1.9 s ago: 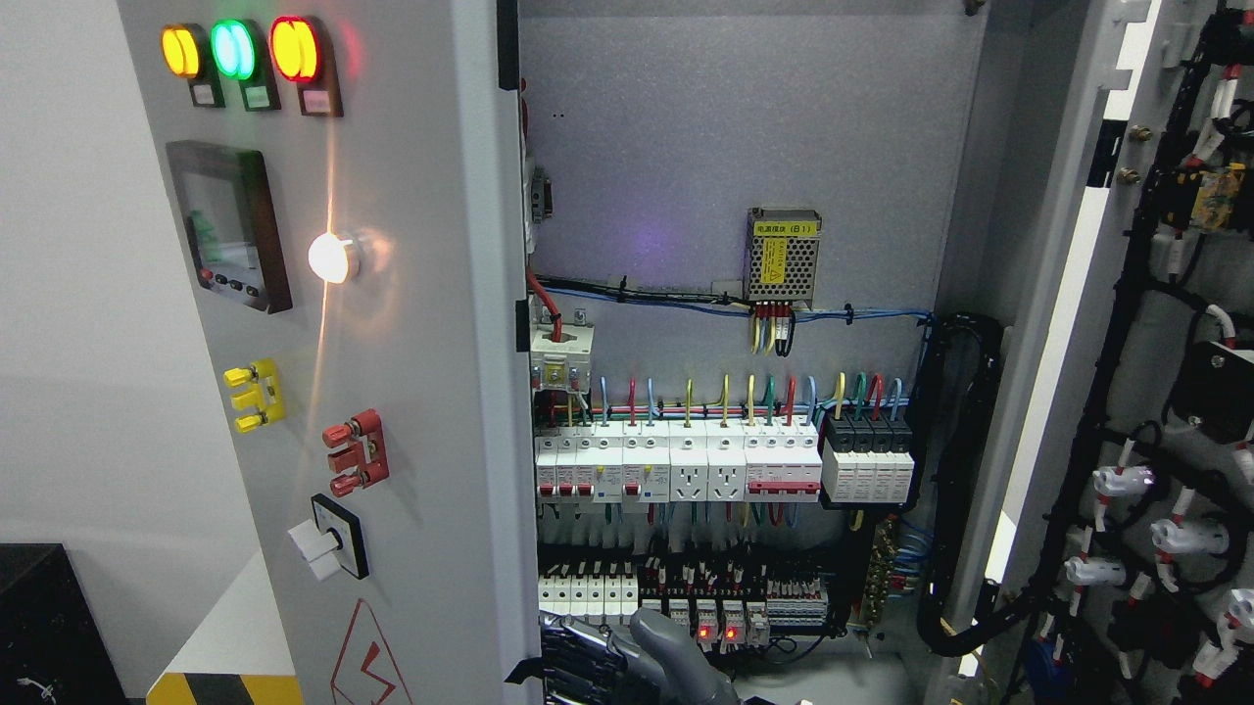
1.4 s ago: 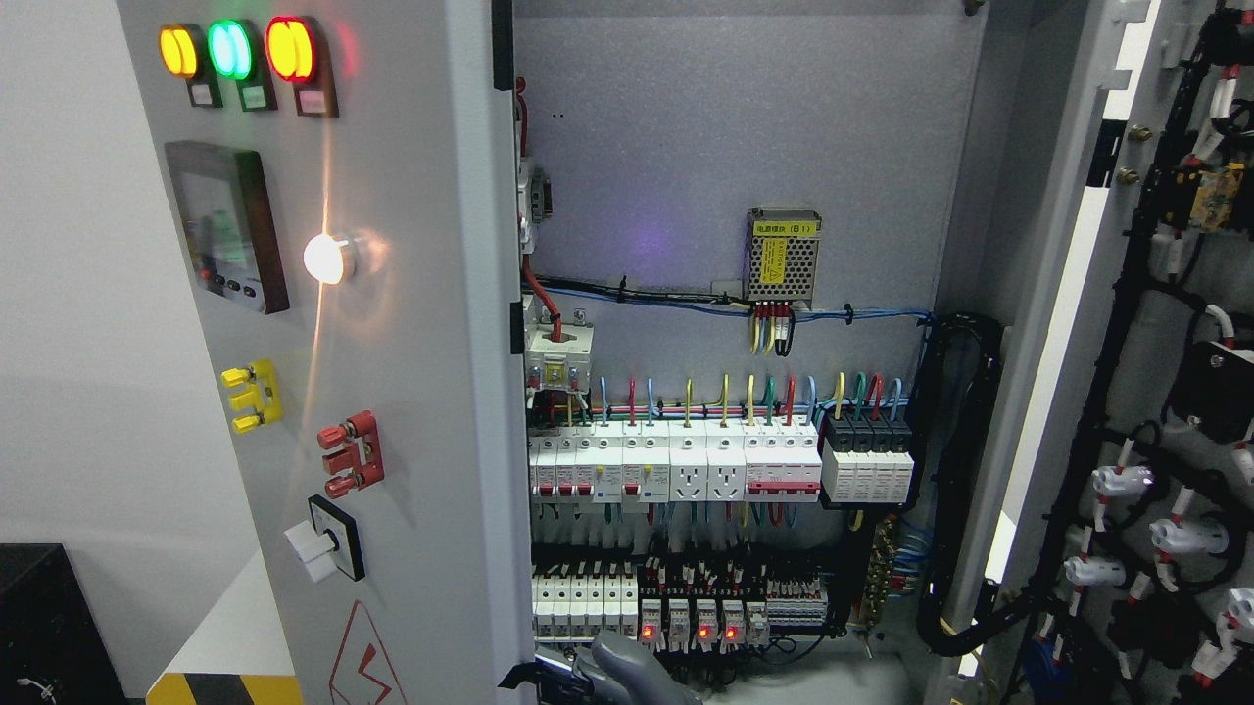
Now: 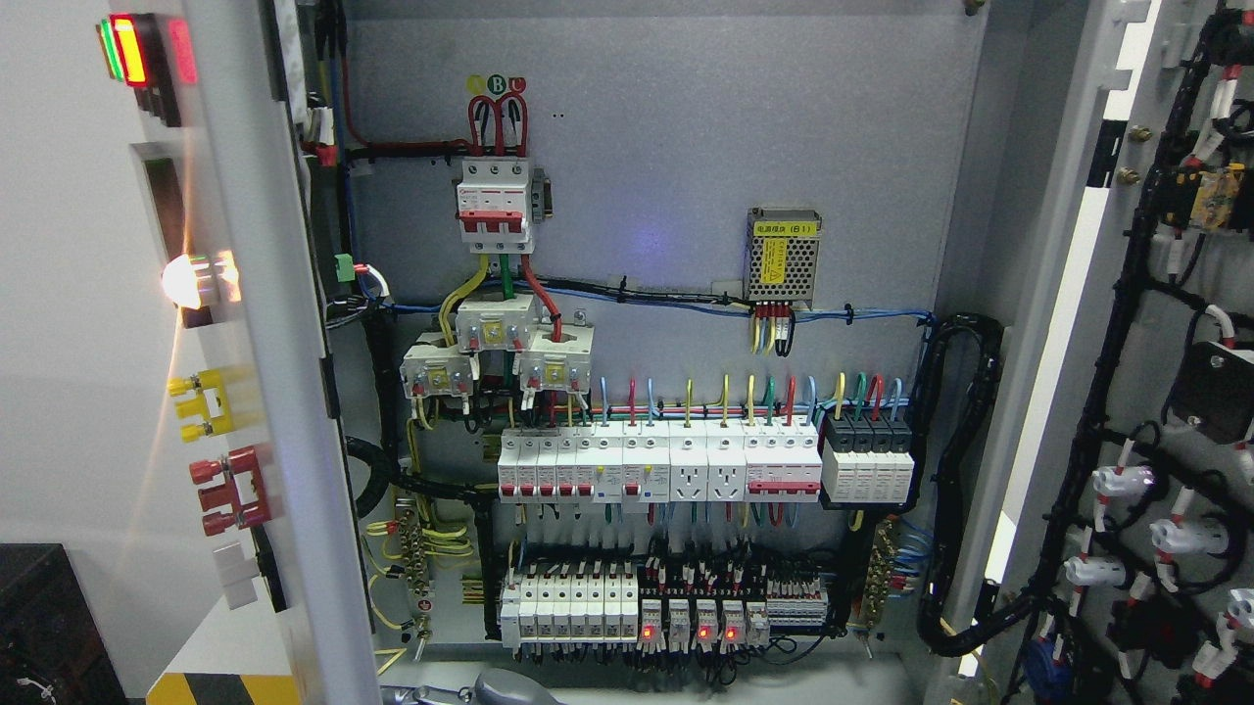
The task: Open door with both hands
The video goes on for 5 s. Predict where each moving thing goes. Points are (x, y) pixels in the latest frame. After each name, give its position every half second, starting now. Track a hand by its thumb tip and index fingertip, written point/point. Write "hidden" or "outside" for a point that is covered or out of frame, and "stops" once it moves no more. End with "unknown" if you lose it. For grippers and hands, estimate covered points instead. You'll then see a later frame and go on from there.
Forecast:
grey cabinet door with indicator lamps and meter: (249, 345) (204, 348) (159, 351) (135, 358) (124, 367) stops
right hand: (482, 678)/(380, 693) outside outside outside outside outside outside (446, 671)/(399, 702) (519, 664)/(494, 695) (592, 658)/(589, 687) (681, 675)/(685, 694)

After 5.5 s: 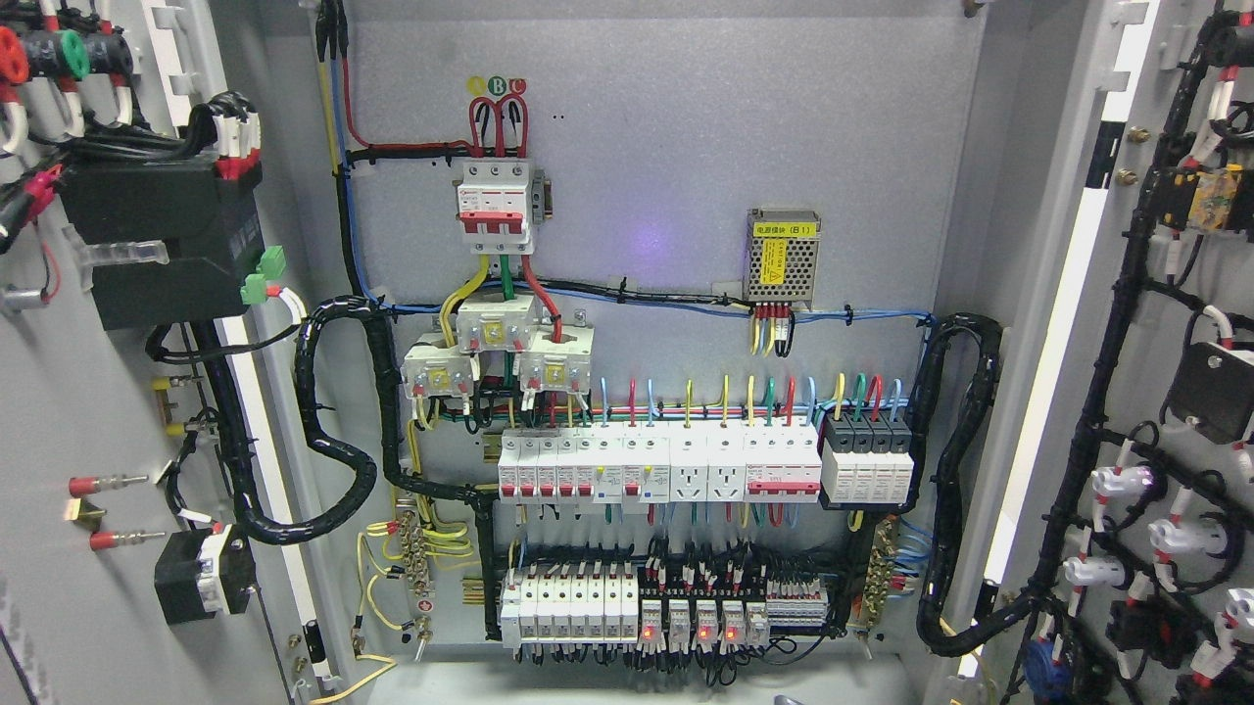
grey cabinet door with indicator lamps and meter: (118, 372) (118, 372) (118, 372) (115, 374) (111, 377) (107, 379) (104, 382) stops
left hand: outside outside outside outside outside outside outside (239, 691)/(247, 703) (189, 676)/(201, 699) (125, 658)/(139, 681) (66, 641)/(82, 666)
right hand: (778, 699)/(784, 703) outside (1023, 680)/(1019, 703) (1046, 654)/(1036, 682) (1090, 632)/(1076, 658) (1132, 627)/(1120, 650) (1165, 629)/(1154, 652) (1179, 629)/(1171, 656) (1209, 627)/(1195, 652) outside outside

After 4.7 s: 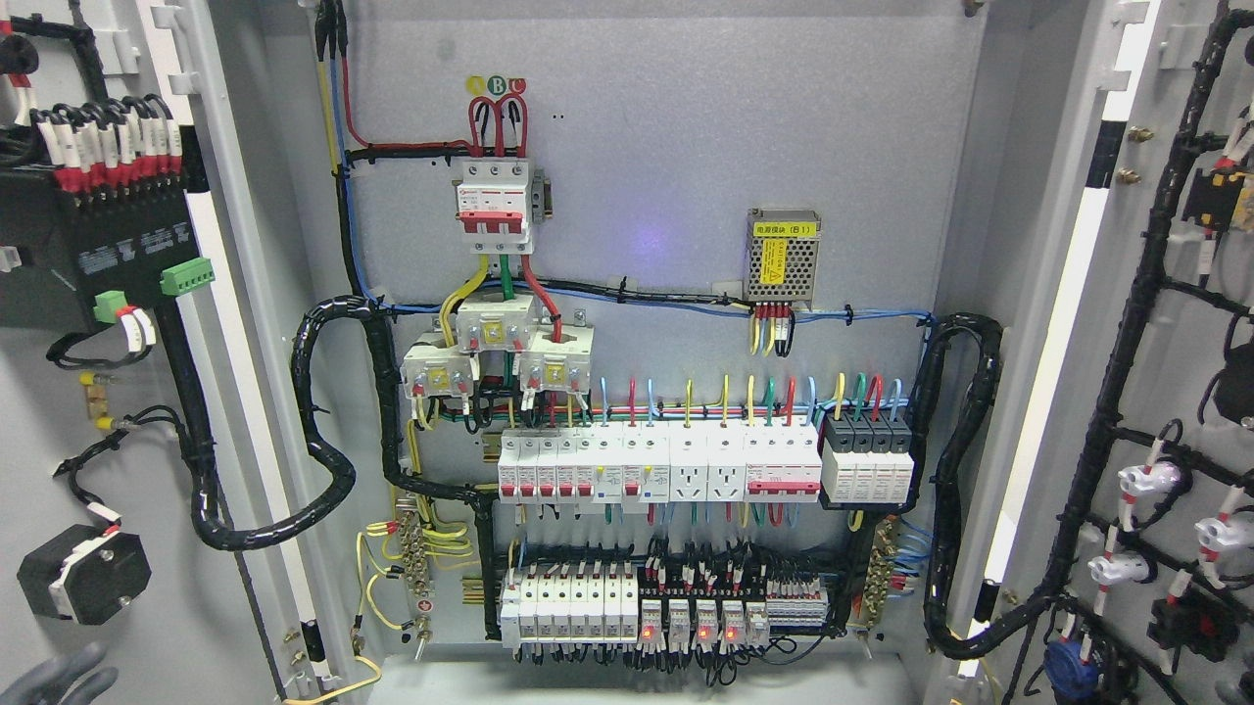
left hand: (98, 650)/(114, 674) (45, 637)/(61, 664) (6, 631)/(20, 660) outside outside outside (27, 662)/(39, 687) outside outside outside outside

